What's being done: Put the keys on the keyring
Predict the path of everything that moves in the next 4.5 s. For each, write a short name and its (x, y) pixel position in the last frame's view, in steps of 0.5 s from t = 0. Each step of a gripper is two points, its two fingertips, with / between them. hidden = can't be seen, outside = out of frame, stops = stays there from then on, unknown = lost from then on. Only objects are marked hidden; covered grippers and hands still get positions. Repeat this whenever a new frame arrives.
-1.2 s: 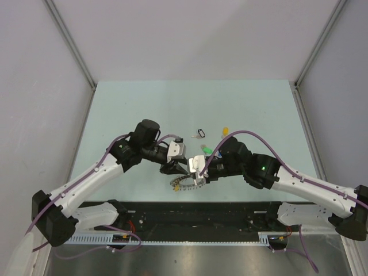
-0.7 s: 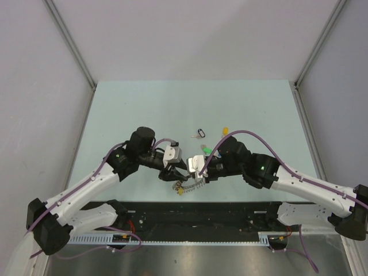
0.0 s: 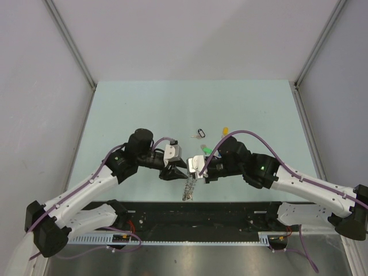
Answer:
large metal keyring with wire loops: (190, 186) (190, 186) (187, 182) (187, 178) (201, 172) (238, 133) (266, 145) (268, 151) stops
key with pale yellow tag: (189, 197) (188, 198) (183, 192) (184, 188) (200, 183) (229, 137) (258, 136) (254, 138) stops
key with green tag: hidden hidden hidden hidden (195, 166) hidden (258, 151) (252, 160) stops
robot's left gripper: (188, 168)/(188, 177) (189, 175)/(189, 175) (189, 170)/(189, 170) (186, 162)/(187, 163) (166, 143)/(179, 156) (139, 140)/(159, 148) (129, 140)/(150, 145) (123, 141)/(145, 144) (108, 144)/(129, 144) (104, 146)/(125, 145)
robot's right gripper: (190, 173)/(190, 173) (190, 173)/(190, 173) (193, 171)/(193, 171) (192, 168)/(192, 168) (197, 160)/(197, 160) (254, 117)/(254, 117) (264, 142)/(264, 142) (257, 145)/(270, 151) (275, 139)/(295, 145) (286, 147)/(309, 155)

